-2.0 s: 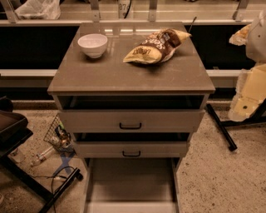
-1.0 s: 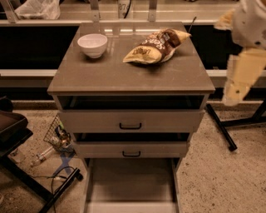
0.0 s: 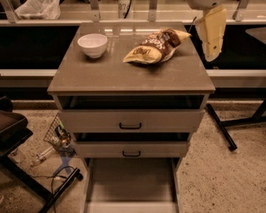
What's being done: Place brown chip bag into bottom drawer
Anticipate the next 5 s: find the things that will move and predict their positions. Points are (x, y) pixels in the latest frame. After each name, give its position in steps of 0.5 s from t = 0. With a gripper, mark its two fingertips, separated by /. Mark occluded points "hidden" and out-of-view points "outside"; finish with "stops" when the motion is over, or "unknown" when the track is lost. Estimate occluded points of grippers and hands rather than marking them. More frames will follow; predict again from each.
brown chip bag: (156, 47) (156, 47) (156, 47) (156, 47) (156, 47) (155, 47) (155, 47) (158, 44) (171, 39) (183, 34) (192, 41)
robot gripper: (179, 0)/(210, 59) (152, 4)/(192, 58) (138, 18)/(174, 58) (138, 26)/(171, 60) (138, 37)/(166, 64) (143, 43)/(159, 58) (145, 45)/(157, 55) (150, 43)/(159, 50) (161, 36)/(171, 44) (173, 29)/(182, 37) (182, 31)/(190, 42)

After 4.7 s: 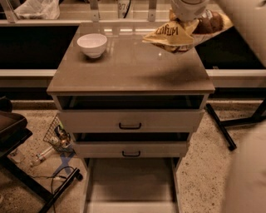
brown chip bag: (187, 32) (195, 45) (202, 58) (225, 116) (231, 132) (221, 135) (197, 156) (171, 172) (158, 178) (158, 178) (153, 183)
robot gripper: (177, 26)/(186, 35) (185, 34)/(193, 46) (192, 42)/(199, 56) (220, 99)/(225, 115) (228, 114)/(232, 130) (219, 119)/(223, 133) (197, 141)/(199, 153) (174, 160)/(175, 170) (160, 168)/(160, 177) (160, 168)/(160, 177) (154, 173)/(155, 182)

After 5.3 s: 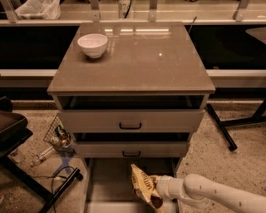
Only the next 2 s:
brown chip bag: (147, 188) (145, 189) (144, 191) (141, 195) (135, 204)
robot gripper: (149, 178)/(149, 187) (147, 180)/(147, 189) (146, 181)/(145, 190) (146, 179)/(143, 196) (148, 171)/(141, 210)

